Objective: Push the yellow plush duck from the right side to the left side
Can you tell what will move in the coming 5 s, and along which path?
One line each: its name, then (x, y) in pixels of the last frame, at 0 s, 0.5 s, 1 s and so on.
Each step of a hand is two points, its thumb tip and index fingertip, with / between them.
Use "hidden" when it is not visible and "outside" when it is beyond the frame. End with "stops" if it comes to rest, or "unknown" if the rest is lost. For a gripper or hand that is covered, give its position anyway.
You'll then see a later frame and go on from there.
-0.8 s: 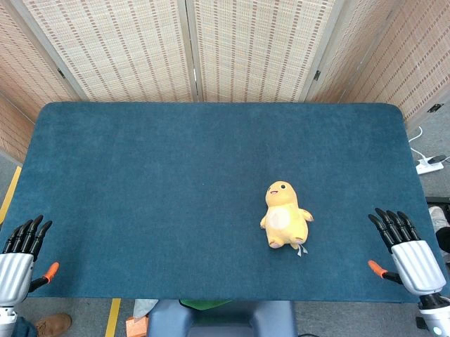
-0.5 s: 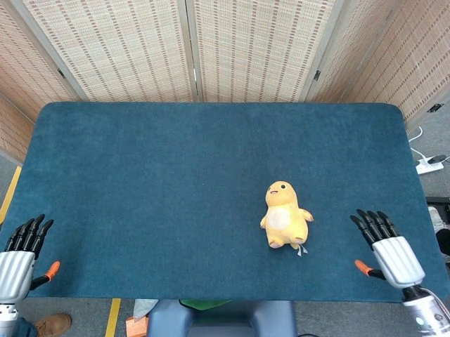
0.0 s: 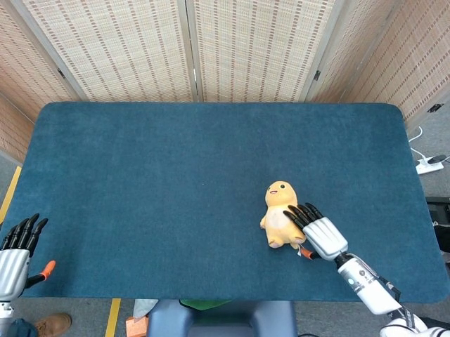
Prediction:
yellow plush duck: (285, 216) (270, 220) (201, 245) (193, 239) (193, 241) (193, 242) (193, 243) (189, 243) (138, 240) (98, 242) (112, 239)
left robot hand: (53, 263)/(46, 220) (51, 265)/(45, 221) (51, 266)/(44, 223) (51, 266)/(45, 223) (88, 274)/(92, 230) (143, 274)/(160, 234) (184, 273)/(209, 237) (192, 270)/(210, 245) (146, 264)/(160, 240) (110, 262)/(122, 235) (113, 262)/(121, 222)
right robot hand: (301, 249)/(284, 212) (286, 244)/(268, 214) (224, 261)/(199, 241) (214, 256)/(186, 227) (273, 259)/(254, 220) (331, 269)/(321, 222) (355, 272)/(347, 224) (358, 268)/(352, 219) (356, 270)/(350, 222) (352, 274)/(346, 226) (351, 276)/(345, 228)

